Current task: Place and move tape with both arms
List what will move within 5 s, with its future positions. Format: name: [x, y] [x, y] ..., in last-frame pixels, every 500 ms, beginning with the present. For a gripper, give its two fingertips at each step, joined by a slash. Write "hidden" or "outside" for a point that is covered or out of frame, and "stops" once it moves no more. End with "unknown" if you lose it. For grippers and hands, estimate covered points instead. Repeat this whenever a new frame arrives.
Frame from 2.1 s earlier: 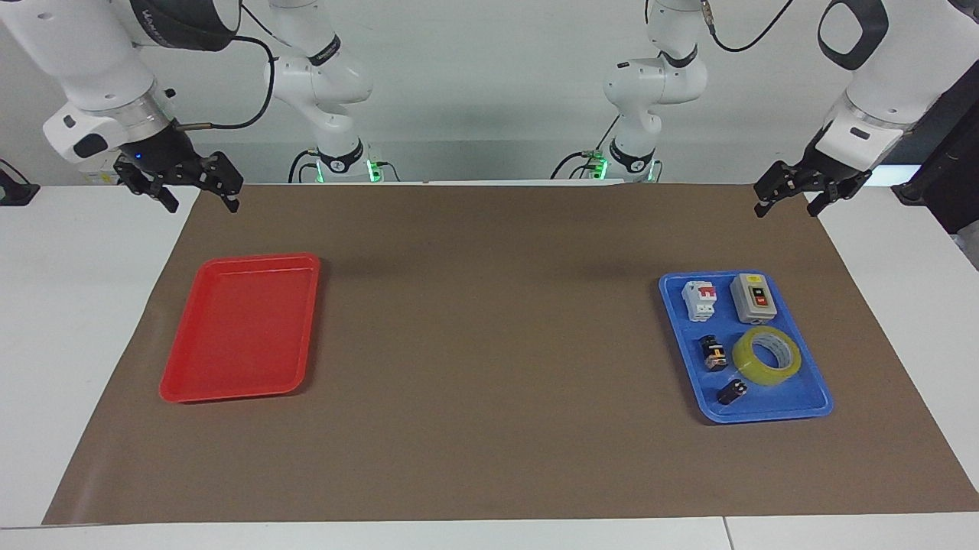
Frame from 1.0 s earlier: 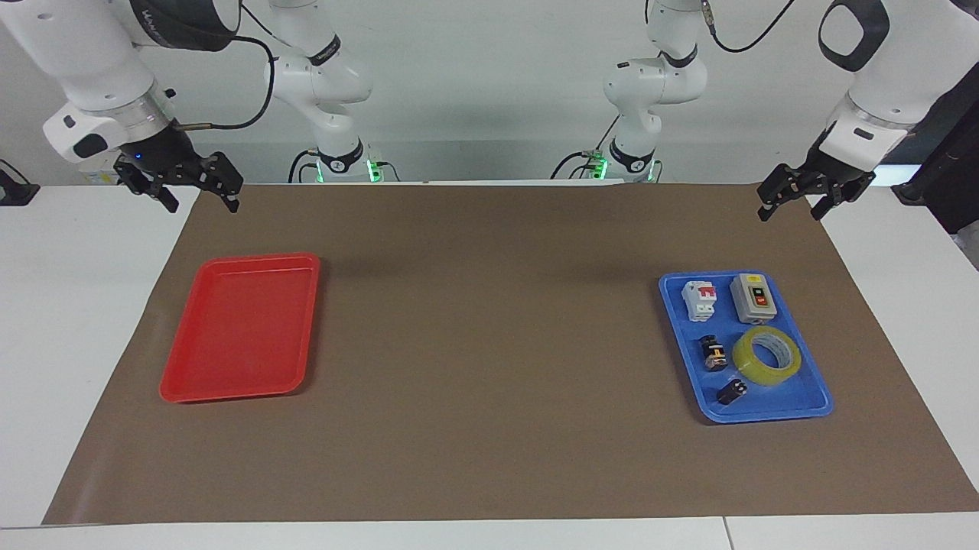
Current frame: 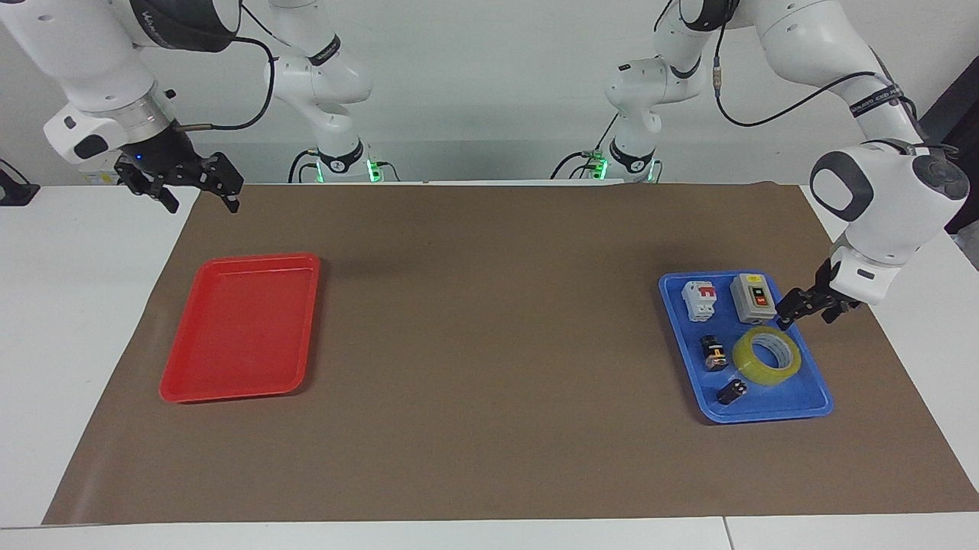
yellow tape roll: [766, 354] [766, 354] [766, 354] [766, 354] [768, 346] [738, 332] [622, 323] [528, 317] [493, 318] stops
robot's left gripper: [790, 330]/[833, 323] [778, 351]/[811, 335] [779, 356]/[808, 337] [769, 354]/[789, 340] [783, 348]/[789, 344] [767, 329]/[776, 325] [634, 323]/[643, 321] [531, 314]/[540, 312] [508, 317]/[519, 315] [517, 311]/[556, 299] [627, 290]/[671, 281]
robot's right gripper: [176, 208]/[232, 208] [175, 208]/[232, 208] [175, 208]/[232, 208] [175, 208]/[232, 208] [175, 208]/[232, 208] [175, 208]/[232, 208] [176, 208]/[232, 208] [176, 208]/[233, 208] [176, 208]/[233, 208] [180, 208]/[236, 208] [290, 249]/[345, 244]

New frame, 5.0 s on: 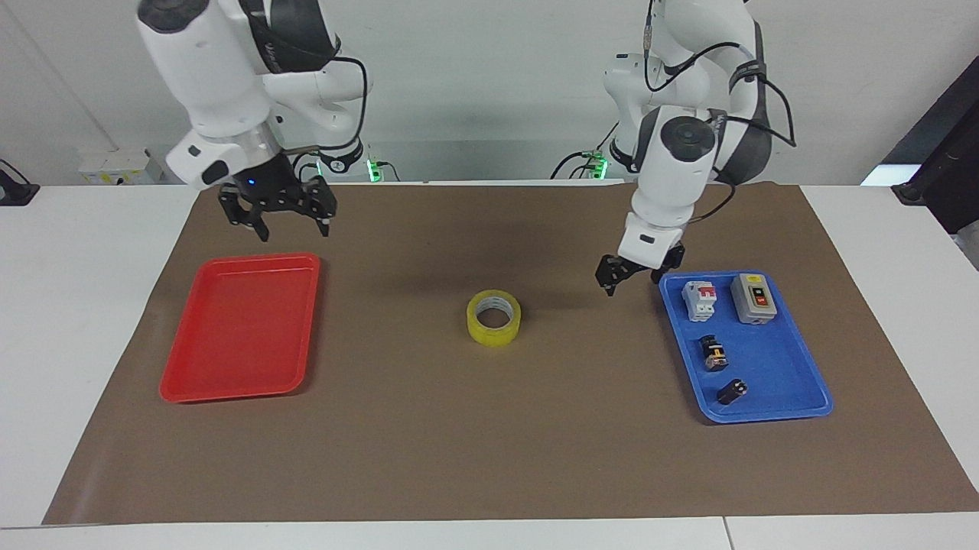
yellow tape roll: [493, 318] [493, 318] [493, 318] [493, 318] [488, 317] [417, 314] [249, 313] [239, 320] [250, 323] stops
robot's left gripper: [622, 291]/[665, 281] [707, 265]/[754, 260] [771, 227]/[821, 224] [770, 222]/[820, 218] [765, 223]/[814, 220] [766, 225]/[815, 222] stops
robot's right gripper: [281, 244]/[336, 240] [434, 316]/[481, 313] [442, 323]/[486, 322] [449, 319]/[481, 317] [464, 316]/[473, 316] [402, 321]/[412, 321] [214, 319]/[225, 317] [211, 328]/[222, 326] [219, 330]/[231, 327] [184, 318]/[232, 310] [162, 257]/[217, 252]

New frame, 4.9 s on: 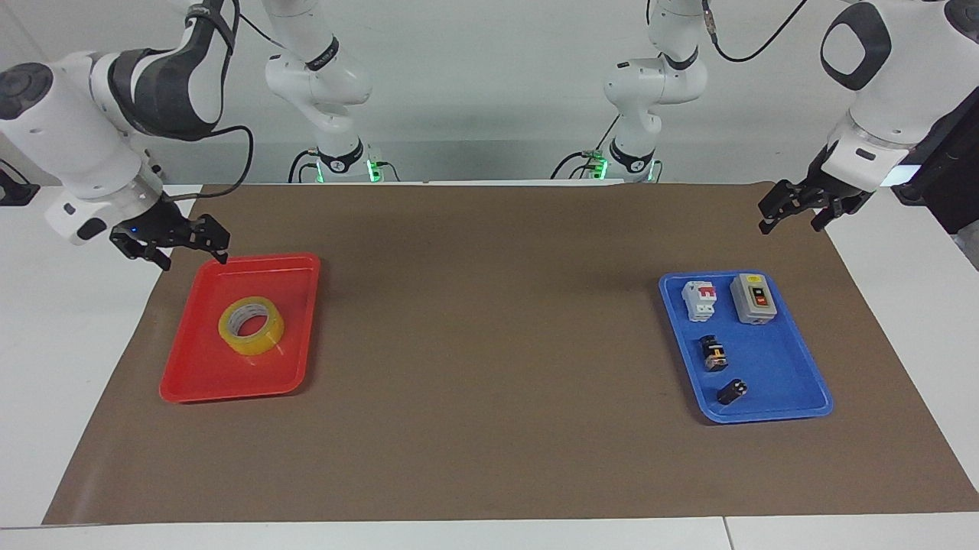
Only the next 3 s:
robot's right gripper: [167, 264]/[220, 258] [156, 234]/[215, 227] [150, 202]/[208, 198] stops

